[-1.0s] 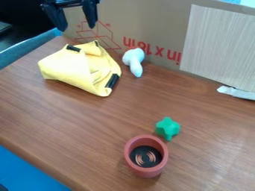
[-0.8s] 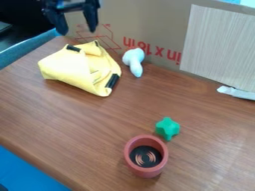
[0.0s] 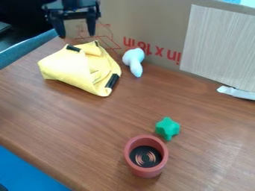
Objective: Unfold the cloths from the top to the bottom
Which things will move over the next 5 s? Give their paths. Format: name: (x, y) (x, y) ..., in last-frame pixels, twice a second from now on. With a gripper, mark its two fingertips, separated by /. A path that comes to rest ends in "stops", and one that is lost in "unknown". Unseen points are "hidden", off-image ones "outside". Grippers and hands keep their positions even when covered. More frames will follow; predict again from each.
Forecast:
yellow cloth with black tape: (83, 68) (83, 68) (83, 68) (83, 68) (83, 68) (83, 68) (83, 67) (82, 69) (81, 69) (85, 74) (82, 78)
black robot gripper: (63, 38)/(92, 36) (54, 42)/(81, 38) (51, 50)/(76, 45) (59, 52)/(84, 47) (64, 55)/(87, 51) (67, 57)/(84, 53) (73, 56)/(79, 53) (74, 46)/(80, 44) (72, 38)/(79, 36) (51, 60)/(58, 56) (32, 89)/(39, 83)

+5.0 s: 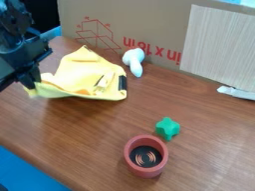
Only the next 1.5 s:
yellow cloth with black tape: (82, 78) (79, 89) (75, 99) (73, 104)
black robot gripper: (32, 89)/(39, 83) (32, 108)/(42, 99) (31, 111)/(54, 92) (40, 84)/(74, 68)

